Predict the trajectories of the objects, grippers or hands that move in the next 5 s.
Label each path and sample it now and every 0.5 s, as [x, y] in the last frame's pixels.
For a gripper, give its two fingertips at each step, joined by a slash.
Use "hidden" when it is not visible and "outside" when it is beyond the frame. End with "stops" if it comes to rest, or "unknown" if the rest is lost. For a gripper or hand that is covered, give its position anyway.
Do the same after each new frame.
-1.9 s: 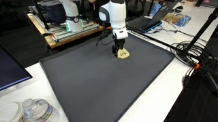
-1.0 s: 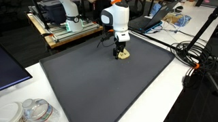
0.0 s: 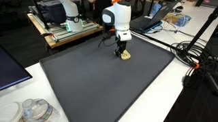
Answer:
gripper: [120, 57]/[121, 56] [120, 56]/[120, 56] [120, 56]/[120, 56] [120, 56]/[120, 56] [120, 56]/[121, 56] [121, 56]/[124, 52] [121, 53]/[126, 48] [122, 50]/[128, 44] [125, 45]/[131, 41] [127, 41]/[133, 39] [129, 40]/[133, 38]

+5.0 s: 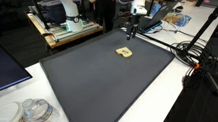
gripper: [129, 40]/[133, 38] [126, 39]/[131, 36] [124, 37]/[129, 32] [121, 37]/[127, 29] [111, 39]/[119, 30] [108, 46]/[116, 36] [114, 52]/[121, 42] [120, 55]/[126, 44] [124, 55]/[128, 44] [133, 54]/[132, 43] [136, 53]/[133, 44]

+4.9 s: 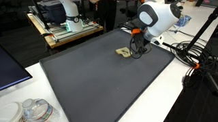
gripper: [135, 54]/[133, 44] [137, 54]/[134, 45] [137, 53]/[135, 47] [137, 50]/[137, 47] [138, 46]/[139, 46] [137, 43]/[140, 43] [133, 38]/[137, 38] [129, 35]/[133, 33] [125, 34]/[130, 30] [123, 32]/[128, 24] [118, 36]/[122, 26]

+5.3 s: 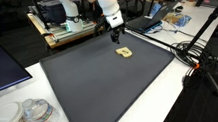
gripper: [118, 43]/[123, 34] [119, 48]/[125, 40] [120, 46]/[127, 40] [117, 47]/[124, 43] [117, 49]/[125, 46] [119, 50]/[128, 47] [119, 51]/[128, 48] [119, 51]/[127, 49] [120, 52]/[126, 50] stops

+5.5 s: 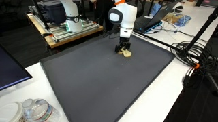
gripper: [121, 54]/[122, 54] [123, 53]/[123, 53] [123, 53]/[123, 53] [123, 53]/[123, 53] [123, 53]/[123, 53] [123, 53]/[123, 53] [123, 53]/[125, 52] [124, 51]/[129, 48] [125, 47]/[132, 44] [128, 43]/[133, 41] [130, 41]/[132, 40]

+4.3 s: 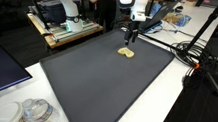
gripper: [127, 45]/[133, 42] [129, 42]/[132, 40] [133, 42]/[132, 41] [136, 45]/[133, 43] [136, 47]/[132, 46] [138, 46]/[135, 45] [135, 38]/[135, 37] [132, 35]/[133, 33] [127, 33]/[131, 30] [124, 33]/[130, 27] [120, 37]/[127, 29]

